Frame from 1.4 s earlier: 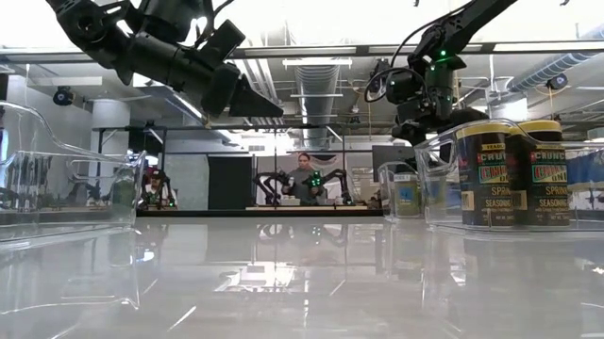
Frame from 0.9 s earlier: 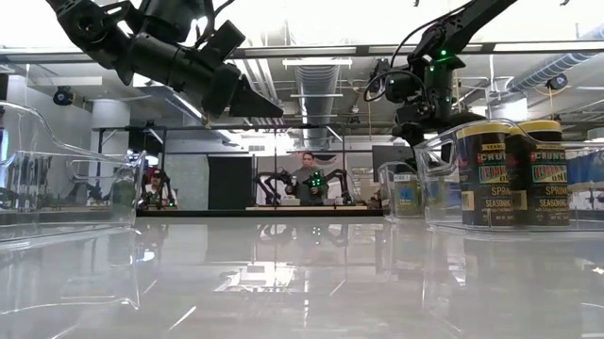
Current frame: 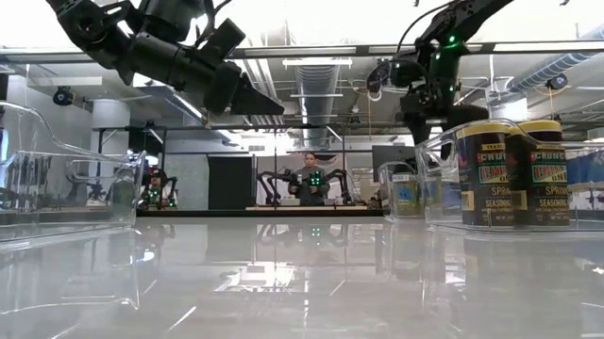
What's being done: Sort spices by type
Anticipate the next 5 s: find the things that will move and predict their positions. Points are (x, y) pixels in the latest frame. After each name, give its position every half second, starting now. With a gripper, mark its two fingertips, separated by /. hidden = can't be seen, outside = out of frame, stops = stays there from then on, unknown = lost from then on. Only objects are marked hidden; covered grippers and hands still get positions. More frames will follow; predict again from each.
green-labeled glass oregano jar: (124, 193) (124, 193) (124, 193) (124, 193) (124, 193) (124, 193) (124, 193) (124, 193) (124, 193) (124, 193) (133, 185)
robot's left gripper: (280, 107)/(284, 111) (245, 95)/(250, 98) (195, 76)/(202, 82) (143, 120)/(157, 123) (132, 151)/(150, 152) (133, 151)/(160, 156) (135, 155)/(154, 162) (126, 170)/(140, 180) (122, 178)/(134, 188) (111, 183)/(122, 191) (119, 185)/(124, 189)
robot's right gripper: (442, 160)/(420, 157) (401, 110)/(383, 103) (327, 68)/(323, 71) (329, 25)/(321, 43) outside/(348, 18) outside/(370, 10) outside/(389, 30) (458, 21)/(420, 57) (471, 19)/(430, 56) (471, 22)/(430, 57) (468, 26)/(430, 58)

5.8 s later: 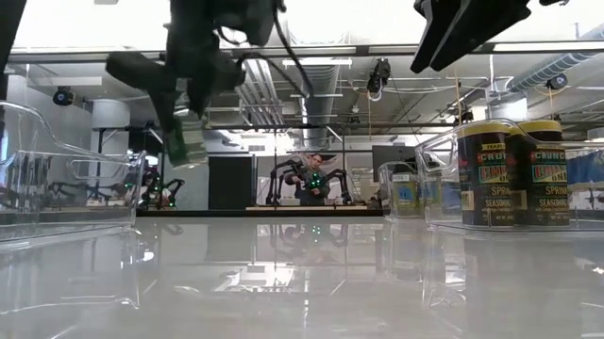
green-labeled glass oregano jar: (185, 135) (200, 137) (198, 155) (191, 168) (184, 168) stops
robot's left gripper: (189, 129)/(169, 132) (211, 132)/(176, 141) (221, 147)/(175, 155) (216, 161)/(160, 167) (222, 152)/(146, 160) (223, 146)/(127, 158) (215, 109)/(129, 124) (250, 23)/(192, 14) outside outside (156, 9)/outside
robot's right gripper: (433, 71)/(416, 72) (422, 59)/(407, 63) (414, 50)/(402, 58) (415, 50)/(401, 58) (416, 50)/(400, 59) (415, 50)/(402, 59) (416, 50)/(401, 59) (416, 50)/(400, 60) (417, 26)/(407, 59) outside outside

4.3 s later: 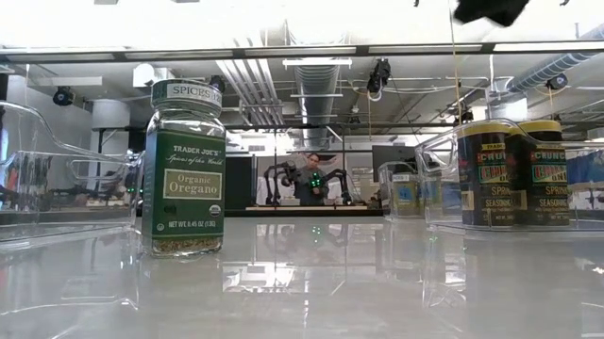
green-labeled glass oregano jar: (184, 169) (184, 169) (184, 169) (183, 169) (183, 169) (187, 169) (192, 169) (191, 169) (191, 169) (190, 169) (175, 137)
robot's left gripper: outside (157, 6)/outside (176, 26)/outside (192, 73)/(221, 47) (169, 103)/(186, 86) (200, 78)/(227, 49) (189, 85)/(223, 59) (181, 128)/(209, 116) (203, 137)/(236, 124) (174, 156)/(201, 152) (174, 127)/(173, 119)
robot's right gripper: outside/(451, 22) outside outside outside outside outside outside outside outside outside outside

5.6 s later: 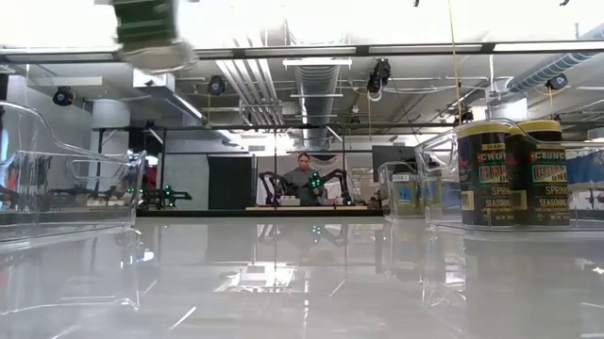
green-labeled glass oregano jar: (149, 5) (74, 12) (19, 66) (0, 127) hidden hidden hidden hidden hidden hidden hidden
robot's left gripper: outside outside (8, 76)/outside outside outside outside outside outside outside outside outside
robot's right gripper: outside outside outside outside/(225, 1) outside outside outside outside outside outside outside

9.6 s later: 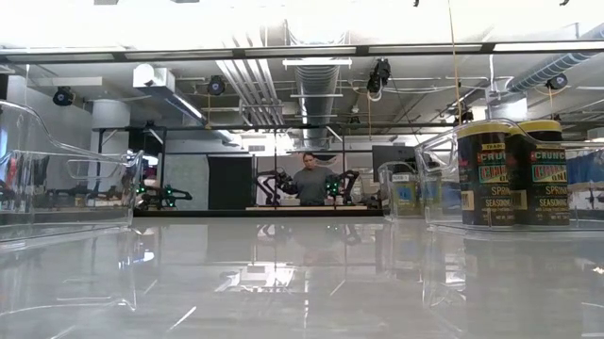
green-labeled glass oregano jar: hidden hidden (96, 0) (57, 45) (45, 77) (43, 92) (41, 105) (38, 117) (11, 126) (0, 151) hidden
robot's left gripper: outside outside outside (32, 24)/(7, 1) (48, 52)/(1, 39) (71, 55)/(26, 48) (65, 76)/(19, 76) (67, 87)/(18, 88) (26, 88)/outside (9, 102)/outside outside
robot's right gripper: outside outside outside outside outside (203, 15)/(210, 35) (191, 49)/(207, 62) (210, 2)/(236, 15) outside outside outside

